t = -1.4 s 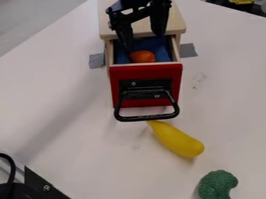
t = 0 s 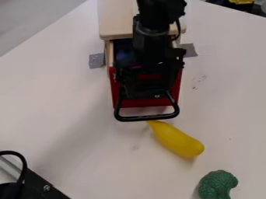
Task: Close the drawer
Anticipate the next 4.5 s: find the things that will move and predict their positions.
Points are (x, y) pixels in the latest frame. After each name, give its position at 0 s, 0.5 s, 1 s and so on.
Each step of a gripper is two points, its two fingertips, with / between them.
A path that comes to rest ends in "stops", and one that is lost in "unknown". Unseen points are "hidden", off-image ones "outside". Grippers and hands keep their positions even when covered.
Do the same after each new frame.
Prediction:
red drawer with black handle: (145, 78) (146, 73) (147, 69) (145, 65) (144, 62) (143, 60) stops
black robot gripper: (130, 99)/(167, 95) (128, 92)/(162, 85) (126, 87)/(158, 79) (117, 86)/(148, 74) (114, 83)/(143, 70) (112, 80)/(140, 67) (111, 79)/(139, 66) (115, 83)/(146, 73) (122, 84)/(160, 75) (127, 90)/(168, 84)

